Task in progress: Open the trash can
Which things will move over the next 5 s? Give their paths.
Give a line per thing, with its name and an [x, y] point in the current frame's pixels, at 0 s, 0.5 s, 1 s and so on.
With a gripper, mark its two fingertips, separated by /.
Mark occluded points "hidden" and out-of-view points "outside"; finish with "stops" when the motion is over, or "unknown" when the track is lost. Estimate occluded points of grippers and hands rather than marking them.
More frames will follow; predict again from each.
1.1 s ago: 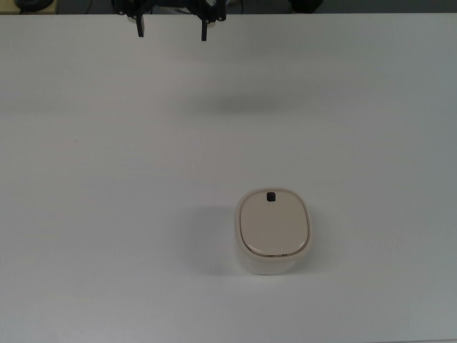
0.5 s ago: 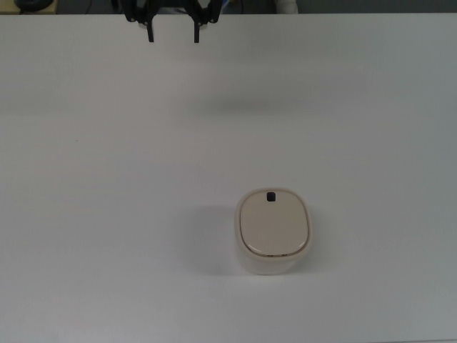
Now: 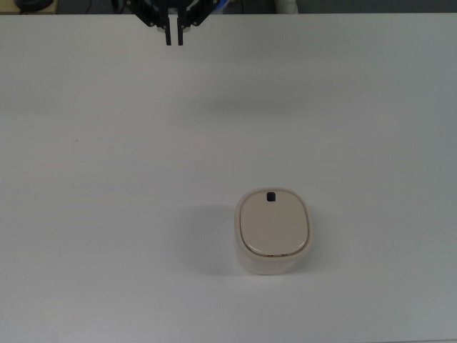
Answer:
gripper: [170, 42]/[181, 42] [184, 54]/[185, 54] [226, 127]/[226, 127] [255, 177]/[256, 177] [260, 196]/[261, 196] [269, 202]/[269, 202] [271, 202]/[271, 202] [273, 156]/[273, 156] [230, 65]/[231, 65] [191, 43]/[192, 43] [183, 47]/[187, 47]

